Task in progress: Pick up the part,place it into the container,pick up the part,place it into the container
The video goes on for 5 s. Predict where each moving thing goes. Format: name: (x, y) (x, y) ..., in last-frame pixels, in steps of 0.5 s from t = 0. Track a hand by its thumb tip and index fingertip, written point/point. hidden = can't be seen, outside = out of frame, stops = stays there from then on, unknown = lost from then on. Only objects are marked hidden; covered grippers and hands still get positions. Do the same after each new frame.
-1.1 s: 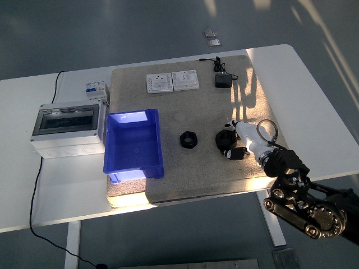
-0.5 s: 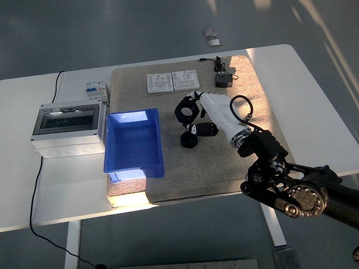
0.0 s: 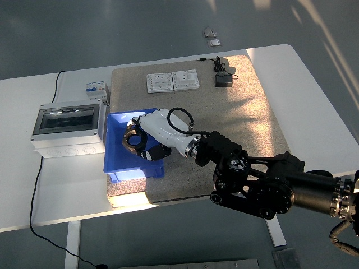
large black hex nut: (135, 140) (138, 140) (137, 144) (139, 145) (136, 153) (132, 160) stops
small black hex nut: hidden hidden hidden hidden hidden hidden (188, 140) (189, 140) (189, 139) (182, 129) (149, 105)
white and black robot hand: (139, 154)/(127, 127) (141, 152)/(131, 127) (139, 157)/(132, 130) (140, 158)/(135, 132) (140, 159)/(138, 132) (154, 155)/(157, 127) (174, 147)/(180, 121) (182, 151)/(183, 129) (185, 149)/(184, 131) (179, 139)/(177, 119) (146, 117)/(143, 93)

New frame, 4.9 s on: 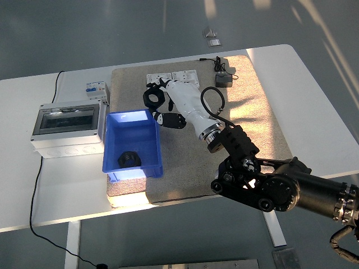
small black hex nut: (154, 98) (132, 132) (129, 139) (134, 144) (150, 154) (153, 150) stops
white and black robot hand: (150, 110)/(148, 86) (131, 143)/(123, 120) (128, 151)/(120, 128) (132, 154)/(125, 133) (146, 161)/(139, 143) (145, 154)/(136, 122) (151, 127)/(150, 90) (221, 99)/(233, 81) (295, 85)/(300, 86) (337, 77)/(343, 85) outside

